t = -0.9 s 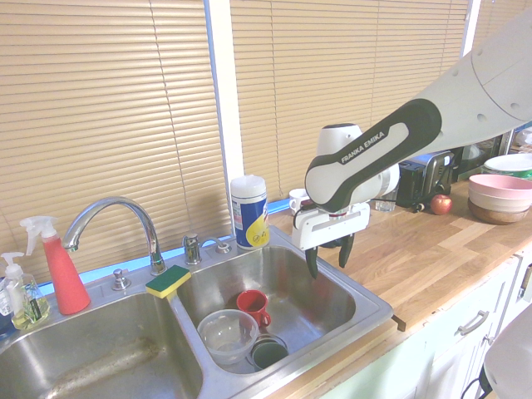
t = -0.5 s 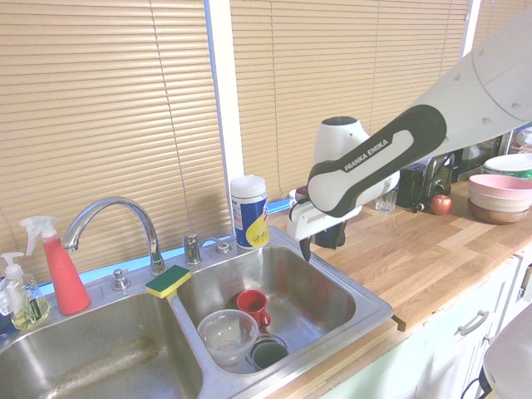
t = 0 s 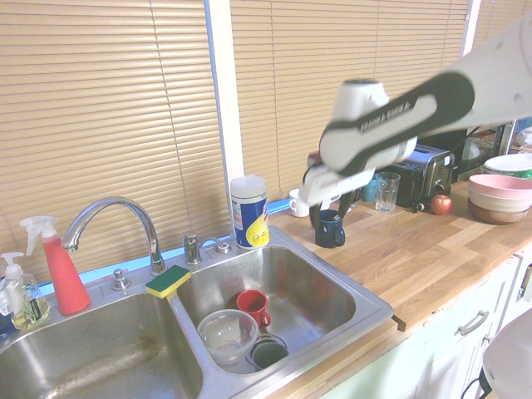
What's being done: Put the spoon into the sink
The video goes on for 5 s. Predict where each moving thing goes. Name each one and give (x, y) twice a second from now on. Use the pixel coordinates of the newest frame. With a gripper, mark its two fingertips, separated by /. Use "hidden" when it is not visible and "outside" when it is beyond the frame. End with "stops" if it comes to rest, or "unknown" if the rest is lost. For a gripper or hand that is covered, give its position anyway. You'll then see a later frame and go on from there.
robot gripper: (316, 229)/(340, 219) (334, 203)/(356, 195) (339, 204)/(357, 195) (342, 208)/(357, 196) (345, 212)/(357, 197) (342, 215)/(355, 199) (342, 218)/(354, 202) (343, 219)/(354, 205) (344, 219)/(352, 209) stops

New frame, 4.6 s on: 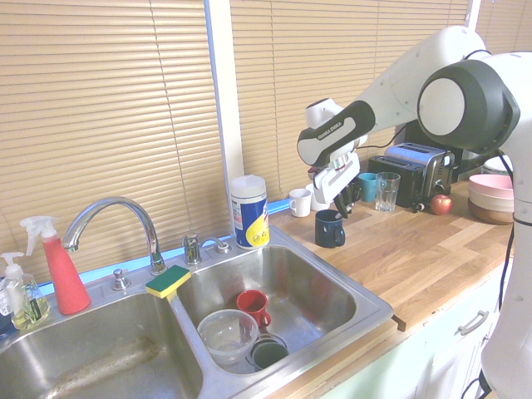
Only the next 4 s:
metal spoon: (337, 219) (336, 217) (335, 215) (325, 227) (314, 239) (298, 264) (288, 296) (289, 311) (292, 322)
robot gripper: (346, 218)/(349, 213) (345, 214)/(347, 209) (343, 209)/(346, 205) (334, 223)/(336, 219) (325, 237)/(327, 232) (309, 264)/(312, 259) (298, 296)/(300, 290) (297, 312)/(300, 306) (301, 324)/(304, 317)

